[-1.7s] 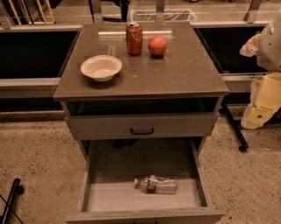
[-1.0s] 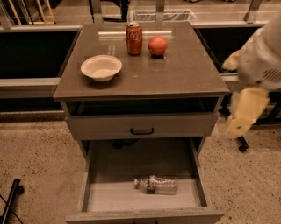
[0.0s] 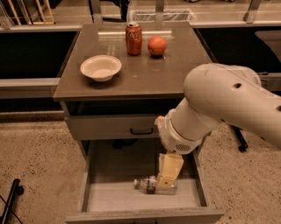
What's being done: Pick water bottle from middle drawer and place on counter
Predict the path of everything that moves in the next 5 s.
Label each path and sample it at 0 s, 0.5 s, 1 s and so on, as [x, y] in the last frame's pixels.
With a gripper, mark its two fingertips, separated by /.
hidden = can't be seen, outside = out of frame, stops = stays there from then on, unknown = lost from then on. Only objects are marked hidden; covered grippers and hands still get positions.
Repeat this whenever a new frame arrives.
robot gripper: [163, 186]/[156, 122] [158, 187]/[151, 124] [152, 194]/[143, 137] [149, 200]/[135, 148] [148, 196]/[135, 147] [149, 198]/[138, 152] [149, 200]/[141, 157] [149, 200]/[143, 160] [150, 202]/[145, 164] [148, 198]/[145, 168] [147, 194]/[145, 176]

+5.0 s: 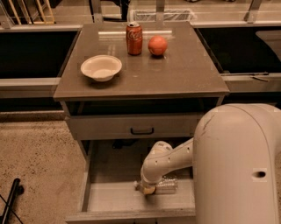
clear water bottle: [157, 185] [157, 186] [158, 186] [153, 179] [151, 169] [152, 162] [161, 142] [184, 115] [197, 99] [196, 85] [196, 72]
robot gripper: [147, 194]/[145, 176] [148, 194]/[146, 176] [148, 194]/[146, 177] [142, 186]/[141, 170] [142, 177]/[142, 159] [146, 171]/[147, 152] [154, 151]/[155, 131] [172, 125]/[173, 101] [182, 108]/[185, 82] [182, 93]/[185, 67] [181, 78]/[185, 53]

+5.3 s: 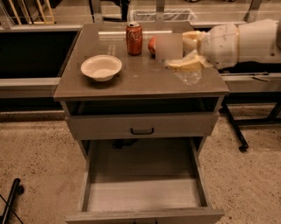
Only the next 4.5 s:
clear water bottle: [179, 60] [163, 57] [152, 53] [147, 51] [146, 49] [146, 52] stops
robot gripper: [166, 65]/[172, 39] [150, 55]/[157, 35] [140, 49]/[149, 33] [138, 44]/[146, 31] [137, 41]/[147, 29] [139, 43]/[149, 32] [138, 43]/[150, 34] [138, 48]/[155, 31] [142, 55]/[166, 28] [144, 60]/[173, 26]

